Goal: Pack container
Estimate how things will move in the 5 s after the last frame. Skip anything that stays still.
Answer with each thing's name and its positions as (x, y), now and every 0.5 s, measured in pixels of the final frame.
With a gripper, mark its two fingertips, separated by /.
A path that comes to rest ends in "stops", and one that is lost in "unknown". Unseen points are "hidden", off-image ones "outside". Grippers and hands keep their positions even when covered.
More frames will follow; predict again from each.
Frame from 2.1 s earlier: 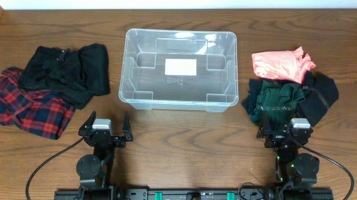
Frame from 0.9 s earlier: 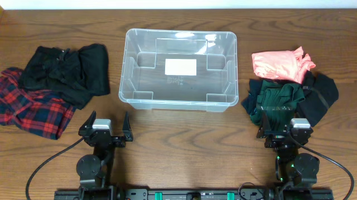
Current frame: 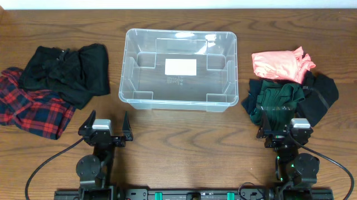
black garment: (68, 73) (68, 73) (68, 73) (68, 73) (68, 73) (68, 73) (68, 73) (67, 73) (67, 69) (79, 42) (83, 41)
robot's left gripper: (95, 111)/(125, 112) (85, 81)/(118, 81) (74, 42)/(108, 44) (76, 55)/(104, 54) (88, 69)/(110, 67) (88, 74)/(108, 72) (90, 76)/(107, 75) (97, 74)/(98, 74) (86, 59)/(87, 59) (74, 39)/(74, 38) (77, 32)/(78, 32)

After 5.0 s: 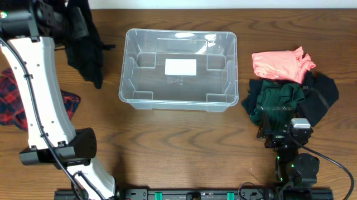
black garment: (83, 41) (83, 38) (131, 53) (136, 53) (139, 50) (143, 50) (147, 51) (152, 53) (163, 61) (175, 69) (180, 74)
robot's left gripper: (77, 32)/(78, 32) (74, 26)/(75, 25) (121, 42)/(122, 42) (133, 41)/(134, 41) (136, 40)/(137, 40) (139, 38)/(140, 38) (145, 37)/(146, 37) (153, 39)/(154, 39) (178, 49)/(179, 49) (197, 60)/(197, 60) (206, 71)/(206, 72)

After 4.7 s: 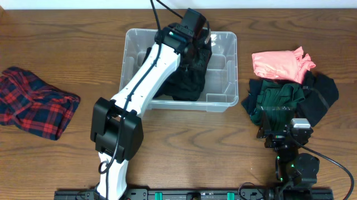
red plaid garment: (33, 104) (33, 104) (33, 104) (33, 104) (33, 104) (33, 104) (33, 104) (33, 103) (33, 103) (36, 102) (48, 98)
robot's left gripper: (200, 64)/(201, 64) (208, 73)/(209, 73) (204, 71)/(215, 74) (193, 67)/(205, 70) (82, 66)/(103, 62) (58, 93)/(77, 87) (62, 100)/(80, 96) (55, 99)/(74, 95) (54, 107)/(70, 102) (69, 107)/(70, 107) (65, 84)/(66, 84)

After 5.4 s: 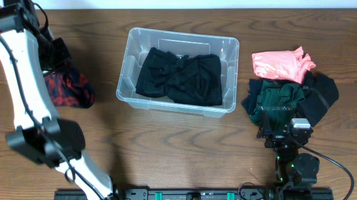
red plaid garment: (62, 84) (86, 75) (110, 66) (136, 61) (151, 66) (152, 68) (155, 69) (163, 69) (174, 72) (180, 73) (183, 73)
robot's left gripper: (64, 70)/(65, 70) (63, 48)/(64, 48) (107, 41)/(108, 41) (131, 43)/(132, 43) (148, 48)/(149, 49) (149, 54)/(149, 54) (155, 51)/(156, 52) (171, 49)/(171, 49) (192, 55)/(193, 56) (204, 61)/(205, 61) (203, 58)/(215, 63)

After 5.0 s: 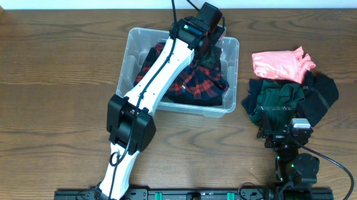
robot's left gripper: (203, 58)/(215, 63) (204, 50)/(227, 59) (193, 55)/(218, 62) (187, 56)/(213, 58) (188, 64)/(212, 67) (186, 62)/(210, 65) (153, 43)/(183, 44) (89, 54)/(121, 47) (22, 76)/(51, 56) (10, 88)/(37, 65) (11, 89)/(38, 66)
robot's right gripper: (264, 112)/(295, 114) (264, 112)/(295, 114) (264, 112)/(295, 114) (264, 112)/(295, 114) (264, 112)/(295, 114) (264, 112)/(295, 114) (264, 112)/(295, 114) (264, 112)/(295, 113) (270, 106)/(303, 107) (280, 76)/(314, 80) (287, 87)/(311, 98)

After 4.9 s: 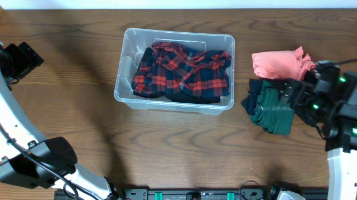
green folded garment: (276, 106) (276, 106) (276, 106) (276, 102) (283, 84) (290, 65) (260, 41) (210, 26) (168, 34) (146, 44) (143, 51)
robot's right gripper: (280, 82)/(307, 90) (290, 105)/(309, 118) (286, 108)/(299, 119) (274, 108)/(286, 112) (278, 109)/(279, 110) (295, 78)/(296, 79) (269, 38)/(270, 38) (207, 29)/(208, 29) (168, 40)/(170, 40) (147, 52)/(148, 52) (148, 57)/(149, 57)

